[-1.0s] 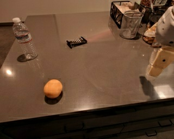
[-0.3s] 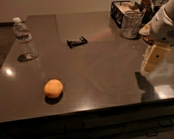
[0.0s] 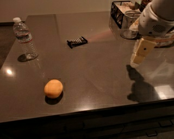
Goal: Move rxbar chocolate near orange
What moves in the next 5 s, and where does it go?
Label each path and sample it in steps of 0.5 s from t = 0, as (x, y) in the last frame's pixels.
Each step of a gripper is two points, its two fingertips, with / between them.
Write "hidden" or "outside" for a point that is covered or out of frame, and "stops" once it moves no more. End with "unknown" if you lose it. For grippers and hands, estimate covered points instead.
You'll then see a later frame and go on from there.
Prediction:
black chocolate bar: (77, 42) (77, 42) (77, 42) (77, 42) (77, 42) (77, 42) (77, 42) (77, 42) (77, 43) (74, 43) (73, 44)
robot gripper: (133, 66)/(133, 56) (120, 55)/(120, 47) (106, 48)/(107, 40) (94, 46)/(96, 38) (85, 46)/(86, 37) (81, 48)/(82, 38) (79, 48)/(80, 39) (78, 48)/(79, 40) (77, 46)/(78, 40) (78, 41)/(78, 39) (81, 42)/(81, 41)

